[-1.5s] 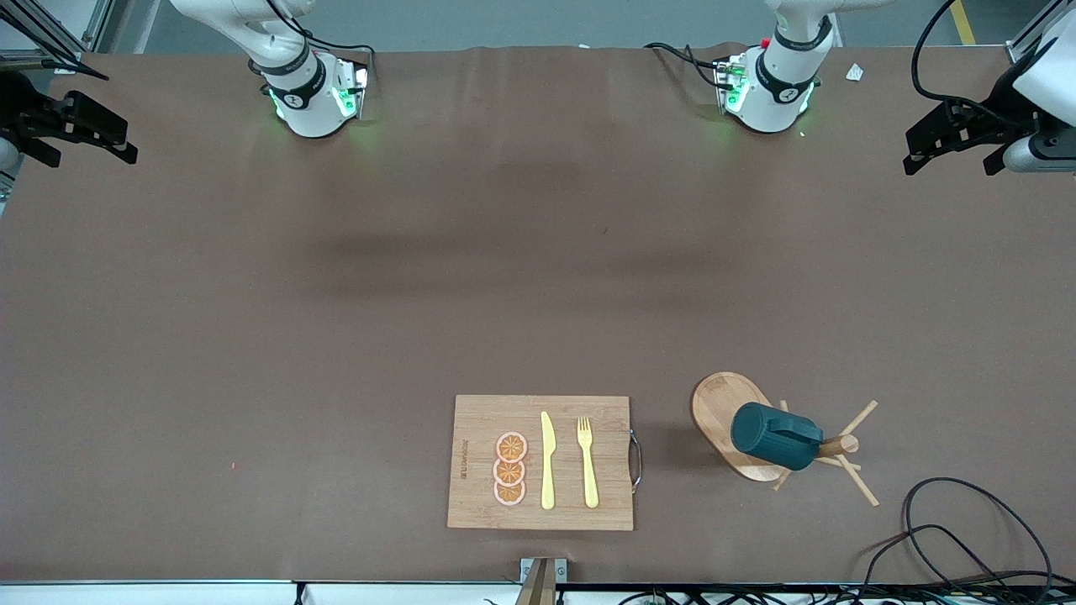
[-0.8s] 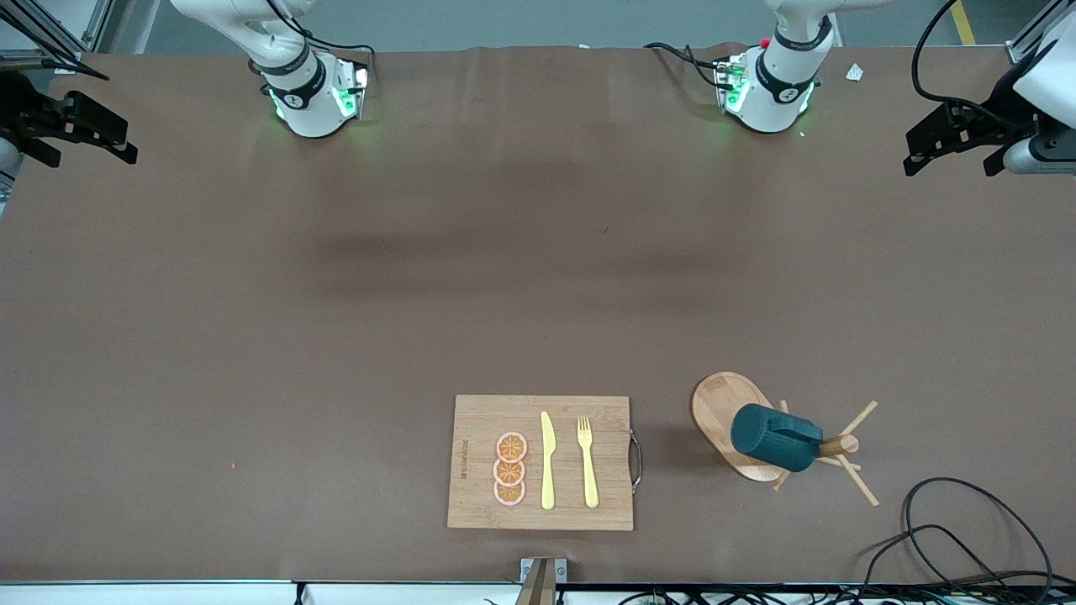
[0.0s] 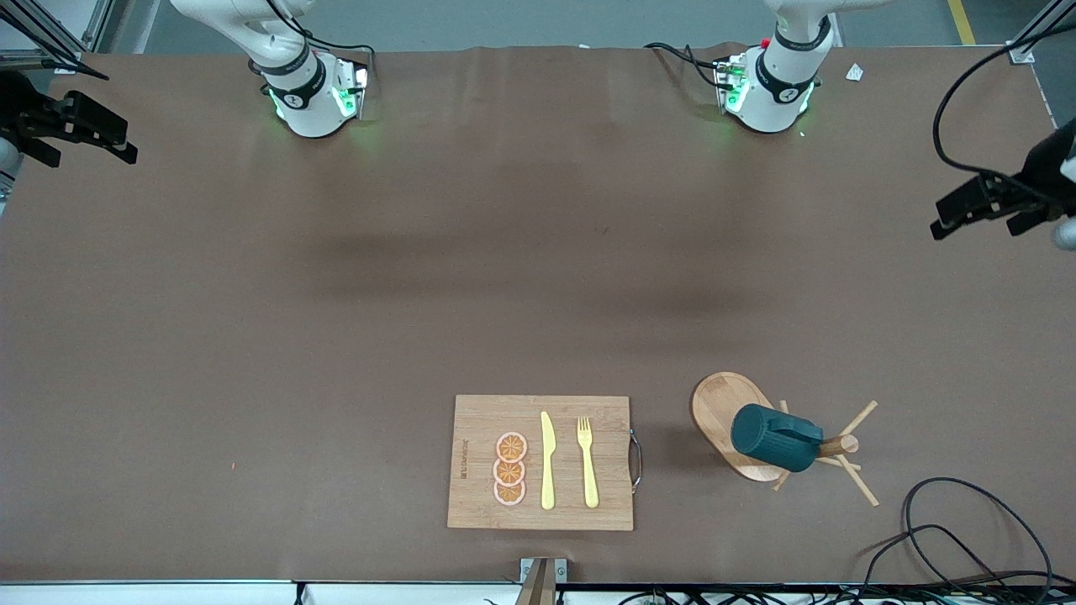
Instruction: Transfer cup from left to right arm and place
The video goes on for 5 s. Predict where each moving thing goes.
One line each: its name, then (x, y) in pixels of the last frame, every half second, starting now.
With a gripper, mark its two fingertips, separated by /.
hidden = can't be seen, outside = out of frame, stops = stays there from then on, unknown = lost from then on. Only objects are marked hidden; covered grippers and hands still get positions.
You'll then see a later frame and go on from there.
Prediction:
robot's left gripper: (936, 237)/(1006, 232) (913, 323)/(965, 299) (820, 391)/(845, 345) (821, 424)/(817, 370) (819, 432)/(810, 381) (818, 447)/(808, 396) (813, 448)/(807, 402) (811, 451)/(807, 408) (808, 446)/(805, 416) (806, 437)/(805, 425) (792, 434)/(791, 421)

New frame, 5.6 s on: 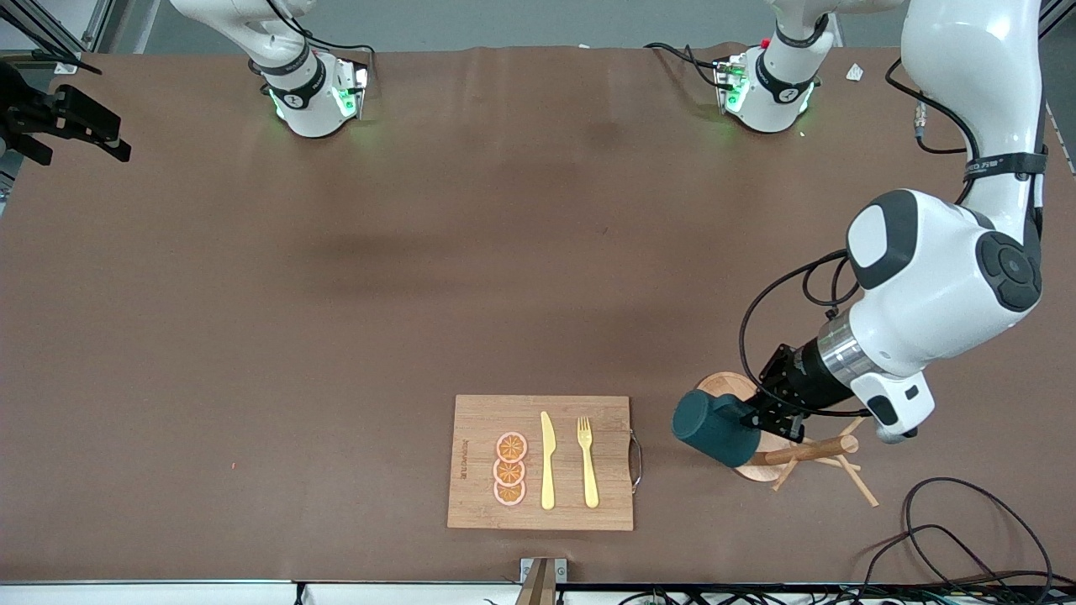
dark teal cup: (716, 429) (643, 410) (583, 398) (531, 376) (493, 351) (471, 358) (452, 331) (445, 310) (439, 290) stops
robot's left gripper: (745, 423)/(746, 410) (663, 404)/(666, 393) (597, 392)/(605, 384) (534, 362)/(544, 357) (487, 330)/(499, 329) (470, 333)/(482, 332) (452, 306)/(463, 306) (455, 297)/(465, 298) (444, 269)/(454, 270) (431, 247)/(463, 250) (439, 228)/(481, 224)
robot's right gripper: (52, 158)/(126, 155) (53, 158)/(126, 155) (53, 158)/(126, 155) (53, 158)/(126, 155) (53, 158)/(126, 155) (55, 158)/(128, 155) (69, 179)/(139, 175) (87, 226)/(151, 225) (106, 262)/(166, 258) (231, 286)/(285, 291) (300, 282)/(348, 293)

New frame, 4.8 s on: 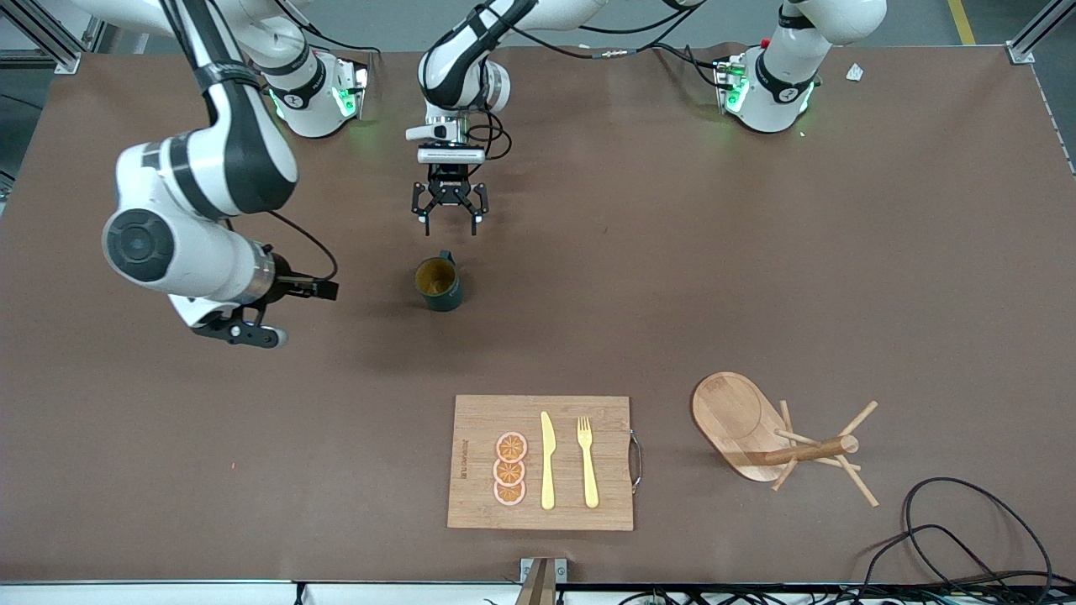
dark teal cup: (439, 282) (439, 282) (439, 282) (439, 282) (439, 282) (439, 282) (442, 279) (414, 282) (331, 292) (284, 297) (271, 297)
robot's left gripper: (430, 235)/(472, 234) (471, 221)/(514, 213) (541, 246)/(585, 225) (609, 309)/(653, 281) (648, 335)/(700, 307) (782, 309)/(853, 288) (905, 224)/(989, 215) (930, 203)/(1012, 200) (965, 194)/(1048, 187) (969, 192)/(1048, 188) (930, 194)/(1006, 191)
robot's right gripper: (279, 283)/(330, 292) (330, 279)/(374, 294) (369, 266)/(410, 284) (392, 250)/(431, 270) (393, 256)/(430, 276) (410, 256)/(435, 268) (424, 265)/(426, 266) (405, 275)/(408, 275) (303, 307)/(305, 306) (230, 307)/(232, 305) (223, 305)/(225, 303)

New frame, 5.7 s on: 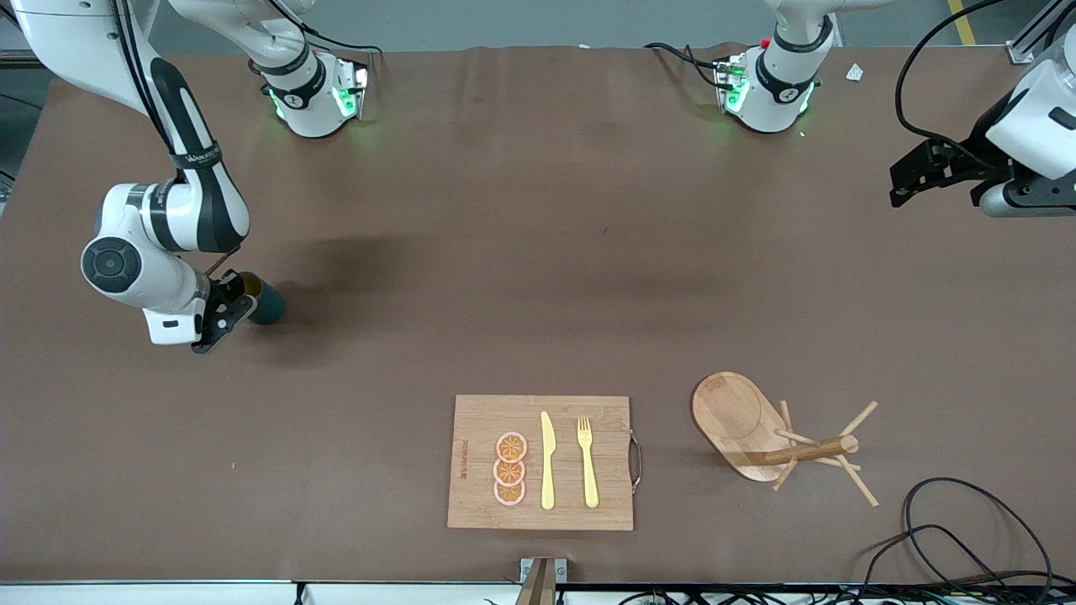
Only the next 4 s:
robot's left gripper: (895, 202)/(970, 201) (906, 199)/(982, 199) (907, 200)/(982, 201) (917, 208)/(992, 209) (917, 209)/(992, 212) stops
robot's right gripper: (221, 316)/(234, 303) (156, 296)/(201, 267) (144, 277)/(203, 264) (69, 264)/(134, 270) (57, 254)/(122, 262) (57, 255)/(121, 263) (73, 237)/(137, 242) (85, 185)/(150, 186) (50, 157)/(119, 161)

